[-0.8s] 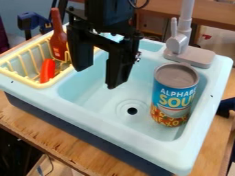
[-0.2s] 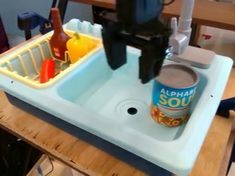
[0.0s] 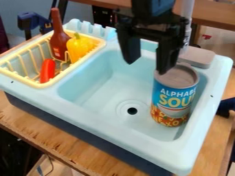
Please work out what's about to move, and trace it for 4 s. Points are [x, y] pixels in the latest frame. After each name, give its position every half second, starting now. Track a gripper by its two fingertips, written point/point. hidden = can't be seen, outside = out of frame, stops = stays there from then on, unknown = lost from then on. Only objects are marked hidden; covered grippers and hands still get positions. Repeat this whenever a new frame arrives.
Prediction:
alphabet soup can: [174, 95] [174, 95] [174, 95] [174, 95] [174, 95] [170, 98] [159, 107] [151, 114] [151, 116]
black robot gripper: [132, 62]/[164, 73] [151, 65]/[182, 75] [164, 63]/[196, 74] [168, 57]/[202, 69] [169, 60]/[203, 71] [162, 72]/[195, 84] [152, 82]/[186, 95] [143, 90]/[179, 101] [140, 70]/[173, 78]

